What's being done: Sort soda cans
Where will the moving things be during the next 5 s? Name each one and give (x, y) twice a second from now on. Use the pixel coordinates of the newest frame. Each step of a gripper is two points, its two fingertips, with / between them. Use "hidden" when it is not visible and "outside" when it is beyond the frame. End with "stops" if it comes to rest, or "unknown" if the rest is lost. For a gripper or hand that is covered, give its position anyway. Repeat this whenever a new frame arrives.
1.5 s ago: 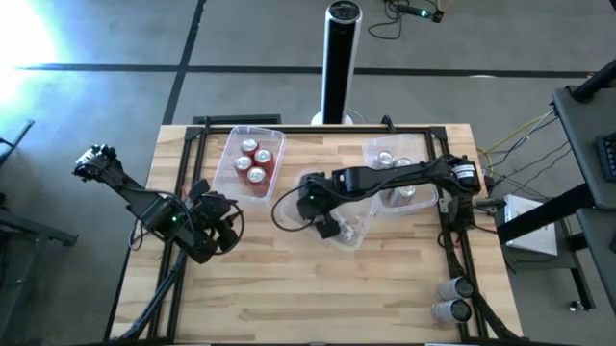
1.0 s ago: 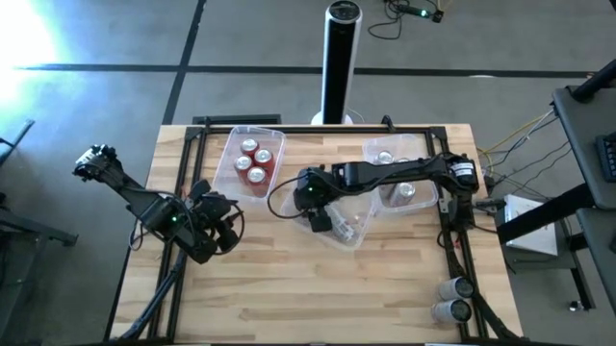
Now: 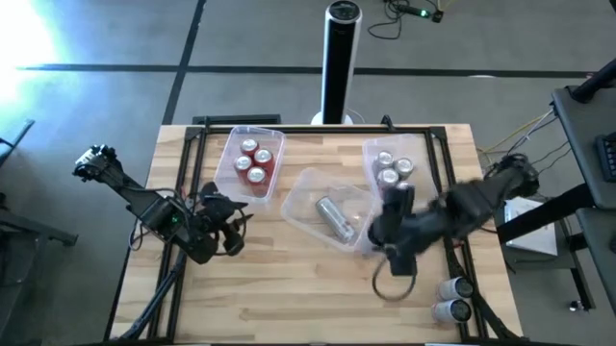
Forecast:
clear plastic bin: (329, 210) (329, 210) (329, 210) (329, 212) (326, 224) (320, 234) (305, 234) (289, 234) (278, 229) (273, 222) (274, 223)
tall silver can with black top: (335, 219) (335, 219) (335, 219) (334, 221) (327, 232) (322, 241) hidden hidden hidden hidden hidden
tall silver can with black top: (375, 238) (378, 251) (381, 263) (383, 273) stops
left gripper: (253, 215)/(247, 204) (263, 216)/(264, 199) (274, 217)/(280, 194) (283, 218)/(294, 192) (286, 223)/(296, 201) (288, 227)/(297, 208) (283, 231)/(290, 211) (277, 234)/(283, 214) (270, 231)/(274, 213) (269, 230)/(273, 217) (271, 230)/(276, 223)
right gripper: (376, 249)/(374, 228) (379, 261)/(378, 240) (381, 272)/(381, 252) (383, 283)/(383, 261) (385, 288)/(382, 261) (380, 290)/(376, 260) (347, 280)/(345, 250) (314, 270)/(313, 240) (287, 259)/(289, 231) (279, 259)/(284, 233) (273, 259)/(281, 234)

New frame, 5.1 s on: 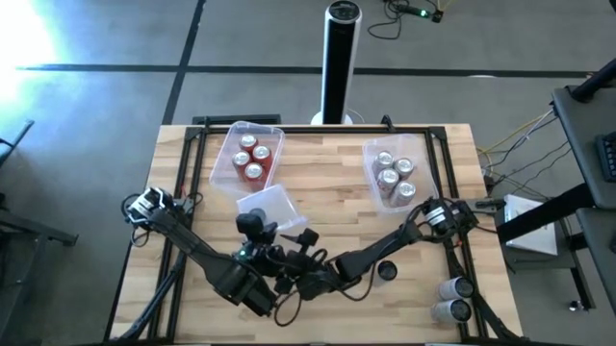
clear plastic bin: (274, 224) (282, 224) (290, 224) (295, 224) (301, 221) (307, 224) (306, 226) (295, 230) (289, 224) (286, 217) (280, 221)
tall silver can with black top: hidden hidden (293, 225) (295, 224) (300, 219) (308, 218) (307, 223) (291, 232) hidden (270, 218) hidden
left gripper: (271, 231)/(276, 224) (277, 232)/(281, 226) (282, 233)/(287, 228) (285, 232)/(290, 227) (285, 229)/(290, 224) (288, 229)/(293, 224) (289, 221)/(293, 213) (284, 223)/(289, 216) (284, 228)/(289, 221) (284, 225)/(290, 217) (277, 229)/(283, 220)
right gripper: (272, 259)/(280, 235) (277, 260)/(287, 236) (282, 261)/(293, 237) (285, 262)/(297, 238) (291, 263)/(304, 238) (292, 261)/(306, 239) (288, 269)/(301, 245) (285, 272)/(297, 251) (287, 261)/(297, 238) (286, 250)/(295, 227) (286, 246)/(295, 224)

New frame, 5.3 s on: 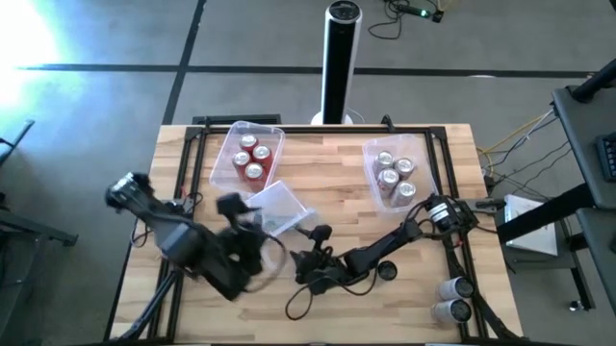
clear plastic bin: (280, 221) (282, 222) (287, 217) (294, 217) (300, 216) (293, 214) (289, 216) (300, 217) (317, 217) (320, 221) (316, 234)
tall silver can with black top: (272, 223) (277, 223) (280, 223) (296, 226) (312, 229) hidden (304, 238) (311, 239) (314, 238) (313, 232) (311, 224)
left gripper: (267, 235)/(261, 209) (233, 197)/(222, 174) (234, 203)/(225, 183) (249, 211)/(243, 189) (264, 219)/(260, 195) (255, 216)/(246, 195) (263, 211)/(253, 187) (286, 223)/(277, 198) (294, 223)/(286, 198) (280, 212)/(270, 189) (269, 229)/(262, 209)
right gripper: (291, 253)/(295, 227) (298, 244)/(308, 222) (298, 239)/(306, 215) (301, 241)/(310, 218) (303, 242)/(315, 220) (299, 241)/(312, 224) (299, 246)/(309, 229) (306, 249)/(316, 230) (310, 249)/(318, 228) (308, 243)/(318, 222) (309, 236)/(317, 214)

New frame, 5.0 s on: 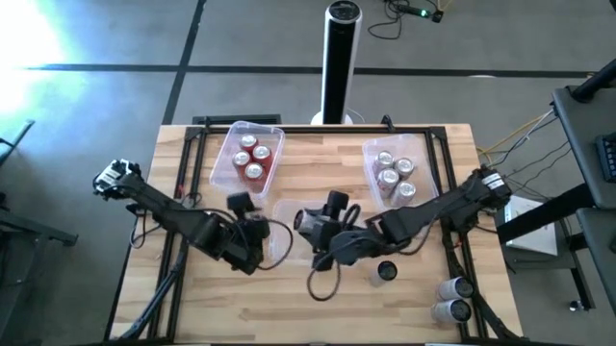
clear plastic bin: (316, 234) (310, 234) (309, 231) (321, 210) (323, 186) (323, 161) (324, 162) (323, 165) (322, 166) stops
tall silver can with black top: (311, 224) (319, 219) (335, 208) (348, 201) (362, 196) (377, 191) (388, 184) (388, 187) stops
left gripper: (269, 229)/(262, 209) (271, 242)/(266, 225) (281, 251)/(277, 240) (309, 234)/(305, 226) (320, 214)/(318, 207) (325, 195)/(325, 189) (322, 196)/(322, 190) (324, 169)/(321, 158) (324, 146)/(321, 132) (318, 136)/(317, 129) (314, 137)/(314, 131)
right gripper: (309, 236)/(317, 214) (318, 232)/(325, 210) (333, 221)/(342, 199) (346, 214)/(355, 191) (360, 208)/(369, 186) (374, 203)/(385, 182) (383, 196)/(397, 176) (383, 198)/(398, 180) (382, 201)/(398, 184) stops

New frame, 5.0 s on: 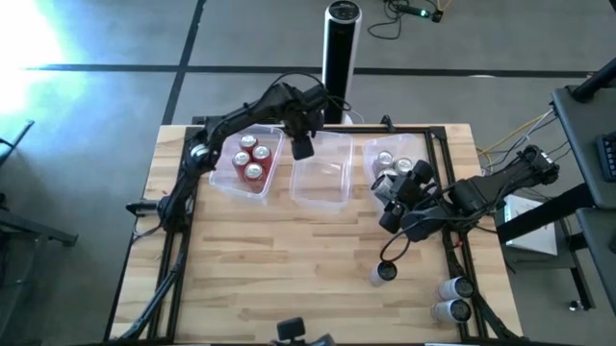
tall silver can with black top: (387, 191) (369, 188) (350, 183) (334, 179) (331, 178) (333, 175) stops
left gripper: (314, 137)/(314, 131) (311, 157)/(314, 150) (308, 175)/(315, 167) (314, 182)/(321, 169) (322, 185)/(328, 164) (322, 188)/(330, 161) (327, 185)/(336, 160) (331, 185)/(339, 160) stops
right gripper: (381, 202)/(397, 185) (361, 195)/(374, 175) (340, 189)/(350, 166) (324, 185)/(335, 162) (322, 184)/(334, 161) (323, 179)/(335, 157) (324, 177)/(337, 155) stops

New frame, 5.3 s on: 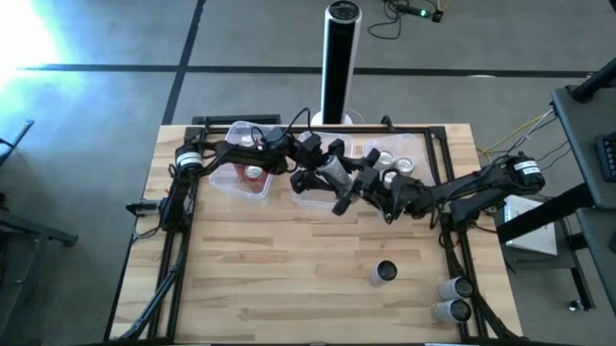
tall silver can with black top: (335, 173) (333, 169) (334, 159) (337, 146) (335, 145) hidden hidden hidden hidden hidden hidden
left gripper: (335, 188)/(344, 162) (331, 181)/(342, 161) (334, 169)/(343, 151) (341, 153)/(345, 137) (339, 154)/(343, 138) (336, 157)/(341, 140) (331, 163)/(337, 140) (323, 170)/(328, 144) (301, 173)/(305, 151) (281, 181)/(285, 160) (275, 186)/(280, 164)
right gripper: (323, 175)/(340, 157) (323, 171)/(339, 152) (319, 173)/(337, 149) (323, 168)/(341, 144) (329, 159)/(346, 137) (325, 159)/(339, 139) stops

